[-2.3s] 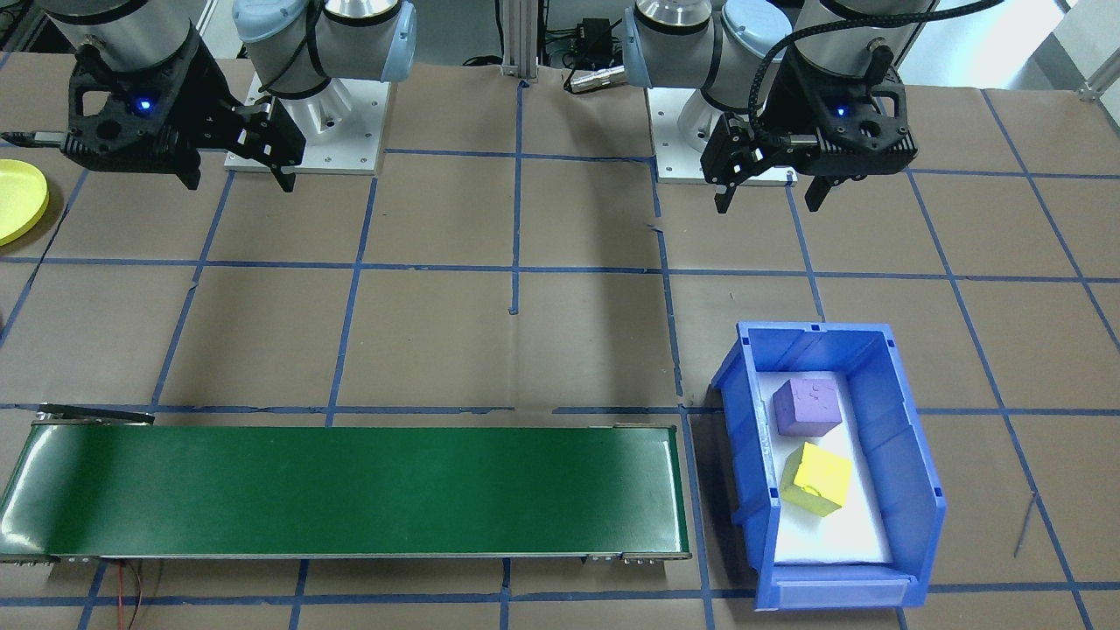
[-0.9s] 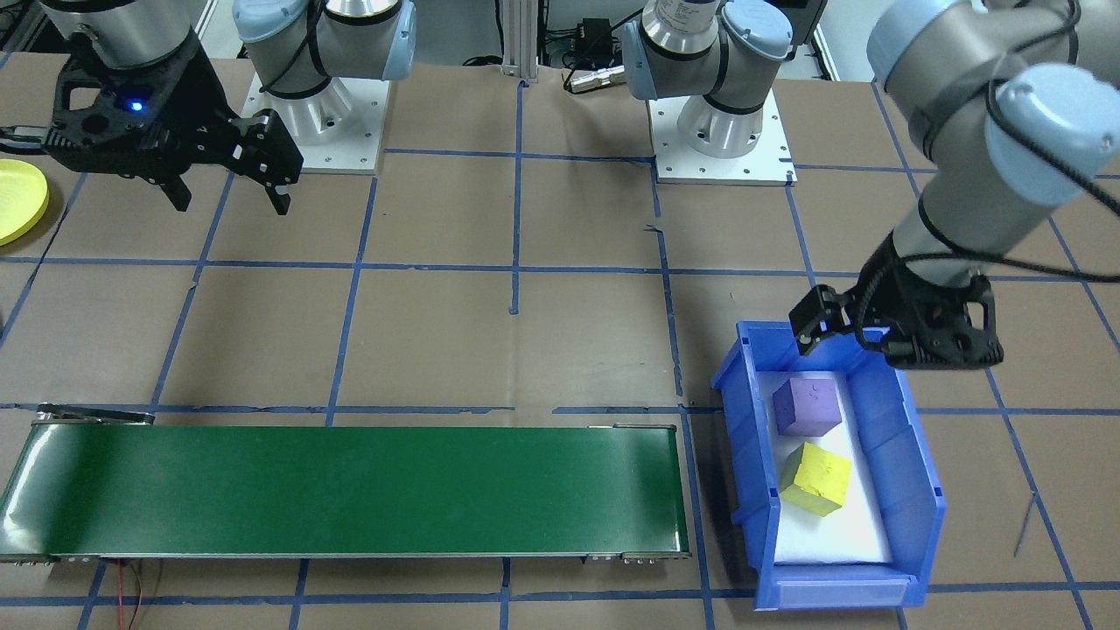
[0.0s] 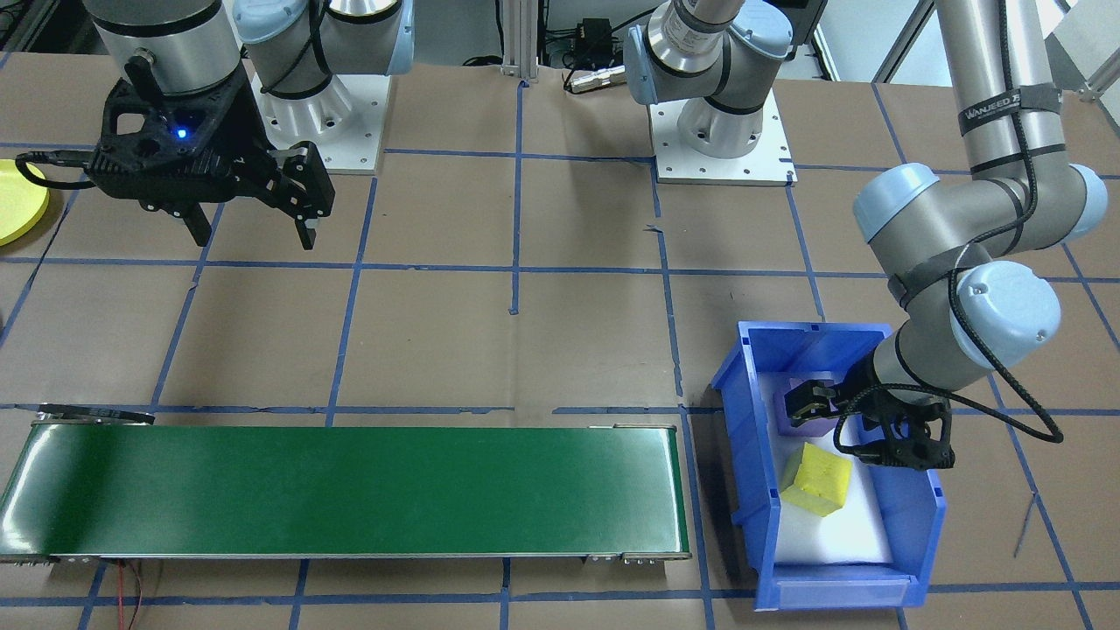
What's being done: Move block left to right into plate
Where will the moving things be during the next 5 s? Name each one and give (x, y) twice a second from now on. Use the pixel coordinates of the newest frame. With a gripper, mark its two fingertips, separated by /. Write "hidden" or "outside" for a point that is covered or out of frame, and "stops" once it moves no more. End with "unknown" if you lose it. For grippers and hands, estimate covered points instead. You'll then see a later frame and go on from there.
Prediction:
purple block: (807, 406) (819, 405) (831, 405) (831, 410) (752, 446) (674, 483) (646, 487) (625, 485) (600, 484) (573, 483) (545, 483)
robot's left gripper: (862, 425)/(796, 422) (812, 413)/(788, 414) (824, 410)/(803, 410) (861, 405)/(837, 405) (794, 449)/(767, 448) (691, 480)/(659, 477) (656, 480)/(614, 477) (662, 475)/(587, 469) (682, 459)/(602, 452) (802, 472)/(719, 468) (867, 486)/(788, 474)

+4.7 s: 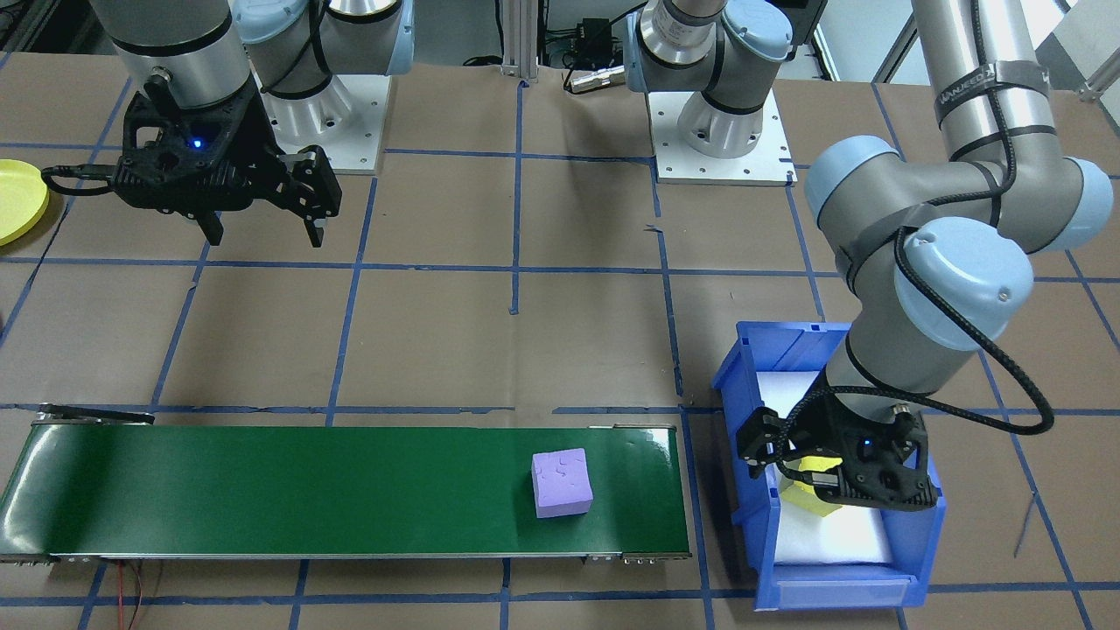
purple block: (562, 483) (533, 483) (505, 483) (477, 483) (448, 483) (419, 483) (390, 483) (362, 483) (334, 483) (307, 483) (278, 483)
yellow block: (815, 478) (815, 478) (815, 478) (814, 480) (818, 477) (833, 460) (781, 455) (688, 458) (653, 466) (618, 473) (592, 473)
robot's left gripper: (837, 480)/(755, 472) (869, 485)/(793, 470) (858, 487)/(787, 472) (837, 485)/(793, 476) (827, 484)/(805, 479) (859, 469)/(834, 468) (797, 432)/(772, 434) (692, 450)/(666, 455) (663, 458)/(619, 463) (663, 464)/(591, 469) (699, 427)/(622, 429)
robot's right gripper: (316, 240)/(222, 238) (316, 240)/(222, 239) (313, 241)/(219, 239) (295, 247)/(201, 243) (159, 267)/(73, 247) (139, 269)/(59, 248) (137, 254)/(54, 233) (134, 257)/(52, 235) (131, 261)/(49, 237) (162, 307)/(87, 284) (171, 362)/(101, 337)

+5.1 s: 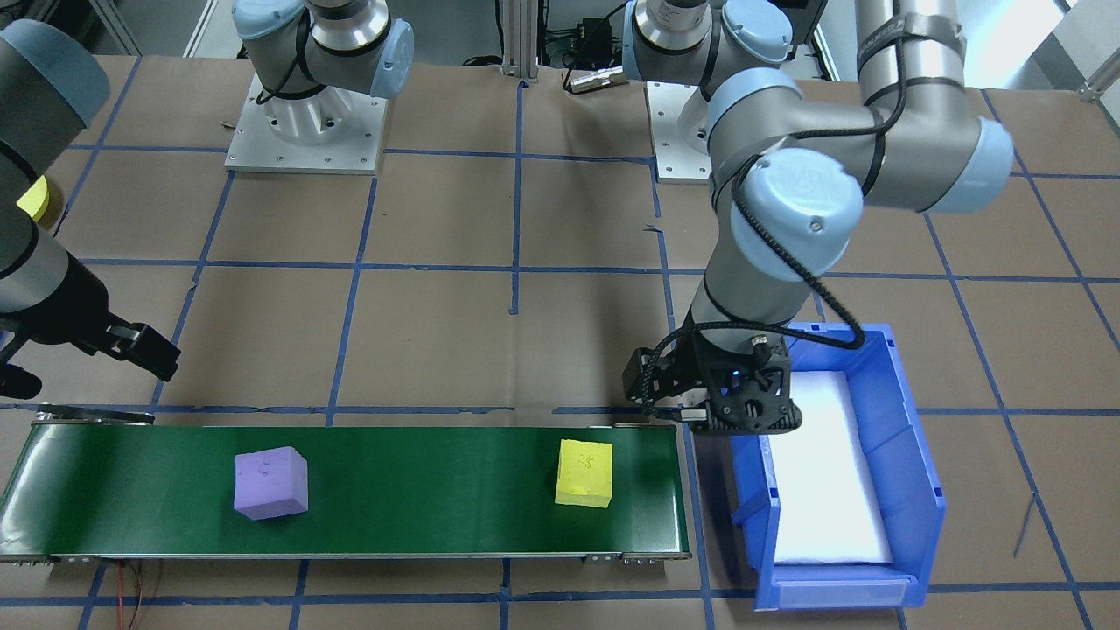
purple block: (269, 483) (242, 483) (214, 483) (187, 483) (163, 484) (138, 485) hidden hidden hidden hidden hidden
yellow block: (585, 472) (557, 472) (530, 473) (504, 474) (477, 474) (450, 474) (422, 474) (394, 474) (366, 474) (338, 474) (310, 474)
robot's left gripper: (729, 405)/(650, 407) (821, 292)/(736, 294) (828, 234)/(737, 233) (822, 221)/(731, 218) (851, 221)/(761, 218) (851, 219)/(760, 215) (849, 218)/(760, 215) stops
robot's right gripper: (171, 373)/(100, 351) (151, 419)/(73, 411) (135, 472)/(54, 472) (181, 468)/(109, 481) (194, 461)/(126, 475) (170, 469)/(140, 475) (68, 455)/(39, 457) outside outside outside outside

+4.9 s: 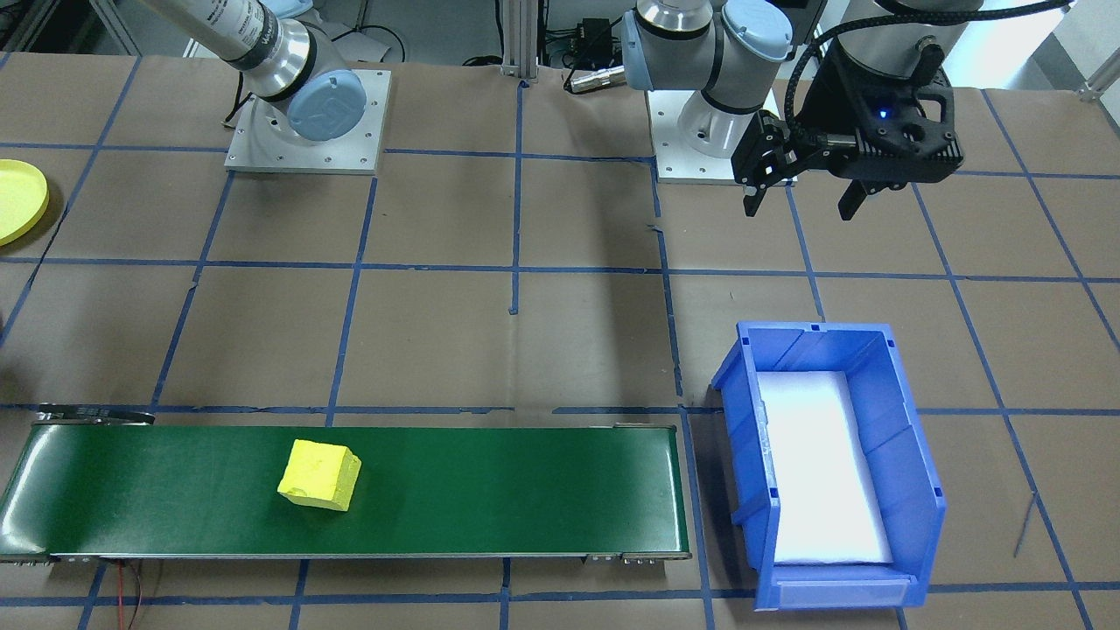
yellow block: (319, 474) (289, 474) (261, 474) (232, 474) (205, 474) (185, 474) (164, 474) (143, 473) (114, 466) hidden hidden
robot's right gripper: outside outside outside (8, 405)/outside (108, 430)/(31, 423) (159, 459)/(93, 453) (179, 477)/(118, 476) (181, 474)/(139, 474) (136, 464)/(102, 461) (33, 401)/outside outside

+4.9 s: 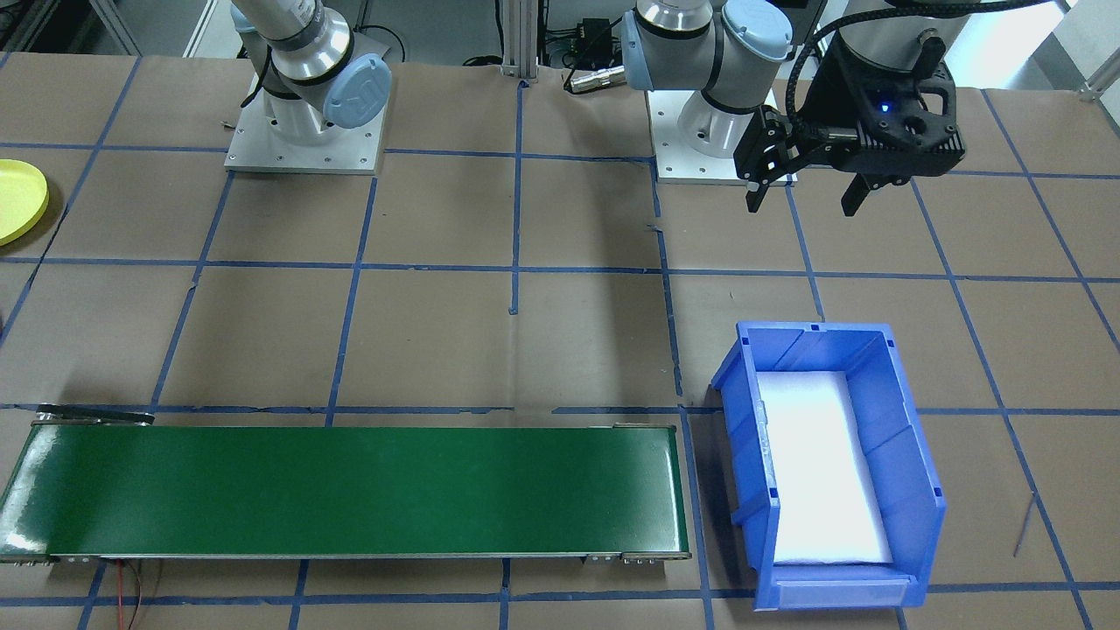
robot's right gripper: outside outside outside outside outside outside outside (111, 171)/(8, 193) (302, 168)/(206, 175) (344, 160)/(249, 156) (344, 167)/(248, 163)

